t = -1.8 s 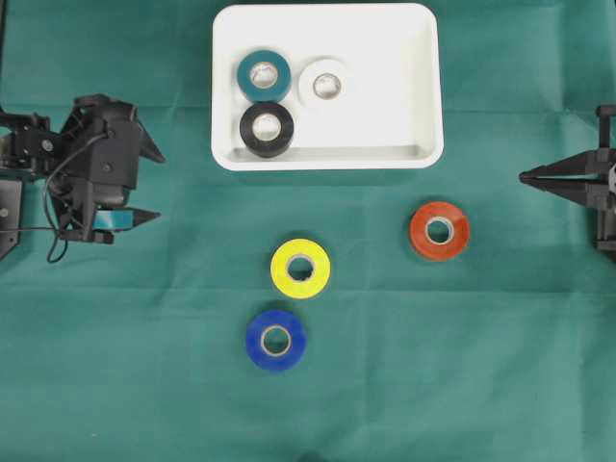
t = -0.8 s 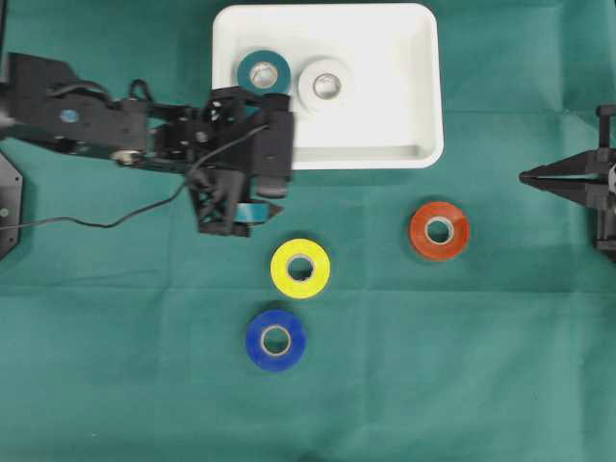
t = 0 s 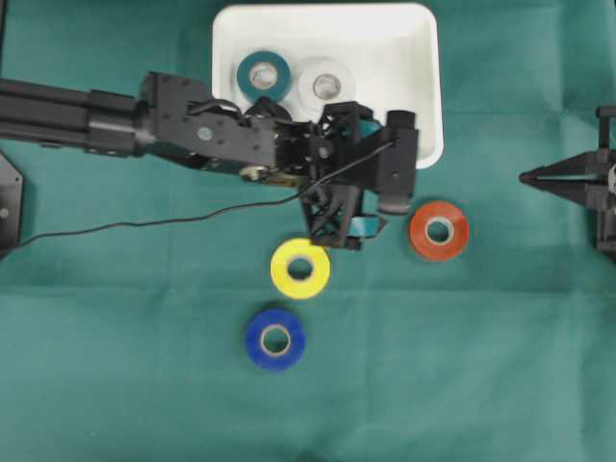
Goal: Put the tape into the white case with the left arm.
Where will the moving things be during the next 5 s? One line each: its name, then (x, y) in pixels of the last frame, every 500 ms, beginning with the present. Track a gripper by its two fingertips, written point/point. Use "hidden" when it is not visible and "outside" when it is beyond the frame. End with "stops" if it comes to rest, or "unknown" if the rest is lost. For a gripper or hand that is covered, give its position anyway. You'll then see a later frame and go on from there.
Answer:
red tape roll: (439, 231) (439, 231) (438, 230) (438, 230) (437, 229) (435, 223) (432, 216) (366, 156) (334, 130) (331, 124) (328, 126)
robot's left gripper: (395, 165)/(388, 225) (443, 180)/(436, 239) (450, 178)/(444, 234) (448, 188)/(444, 231) (447, 204)/(445, 219) (465, 213)/(463, 230) (443, 183)/(441, 201) (369, 125)/(369, 142) (333, 94)/(335, 110) (332, 89)/(335, 112) (320, 74)/(326, 133)

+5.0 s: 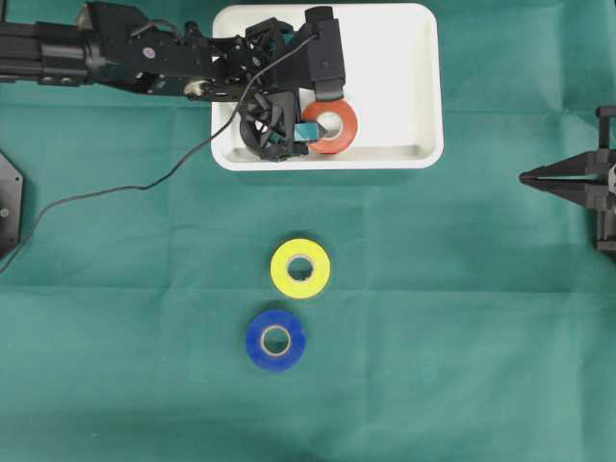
robot's left gripper: (320, 75)/(327, 133) (286, 86)/(291, 149) (214, 113)/(215, 177) (165, 148)/(159, 211) (169, 168)/(158, 231) (171, 185)/(156, 248) (234, 194)/(219, 256) (300, 214)/(285, 274) (321, 219)/(305, 278) (321, 226)/(306, 280) (315, 243)/(311, 258)

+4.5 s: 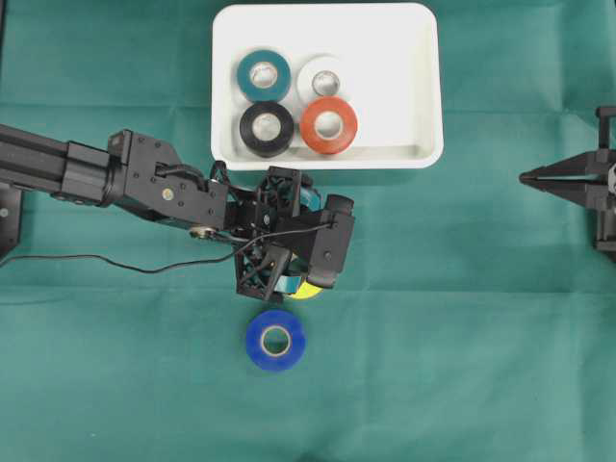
yellow tape roll: (300, 269) (302, 267) (309, 258) (329, 191) (357, 134) (380, 88) (384, 93) (388, 98) stops
robot's left gripper: (321, 226)/(306, 280) (315, 243)/(311, 258) (319, 228)/(315, 245) (335, 158)/(334, 175) (366, 73)/(368, 88) (382, 55)/(384, 71) (376, 32)/(385, 96) (356, 43)/(365, 107) (282, 67)/(288, 135) (217, 99)/(219, 167) (180, 112)/(181, 179)

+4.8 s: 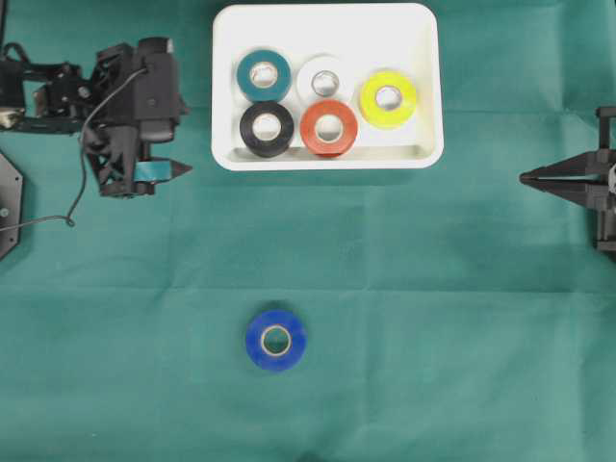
blue tape roll: (275, 340) (275, 340) (275, 340) (275, 340) (275, 340) (275, 340) (275, 340) (275, 340) (276, 331) (272, 329) (269, 321)
robot's left gripper: (190, 105)/(192, 173) (186, 139)/(180, 207) (176, 193)/(157, 260) (171, 209)/(148, 275) (230, 251)/(201, 316) (289, 287)/(258, 352) (297, 296)/(267, 358) (305, 284)/(279, 341) (296, 304)/(289, 319) (290, 305)/(283, 321) (282, 295)/(275, 312)

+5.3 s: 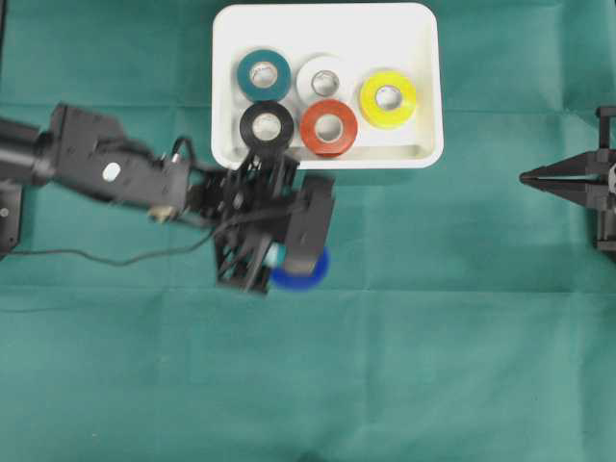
blue tape roll: (298, 260) (342, 189) (385, 119) (389, 118) (392, 122) (396, 127) stops
robot's left gripper: (309, 234)/(305, 251) (354, 128)/(354, 145) (392, 87)/(392, 103) (397, 85)/(397, 102) (398, 62)/(397, 127) (377, 88)/(373, 156) (318, 126)/(310, 196) (269, 134)/(264, 206) (227, 127)/(222, 201) (163, 128)/(162, 201) (101, 131)/(99, 204)

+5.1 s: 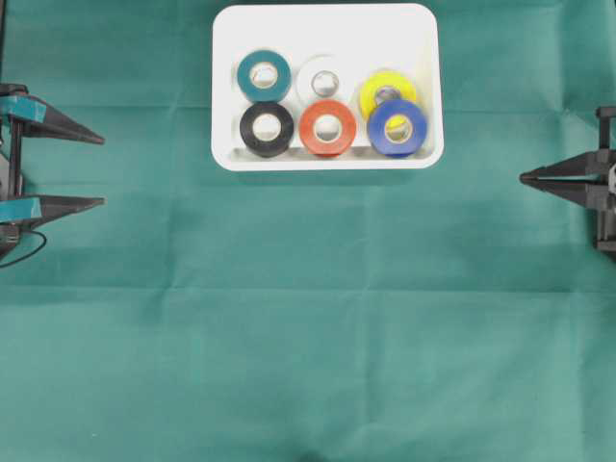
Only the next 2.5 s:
robot's left gripper: (98, 134)/(96, 207) (91, 151)/(84, 222) (91, 155)/(84, 225) (92, 164)/(82, 234) stops

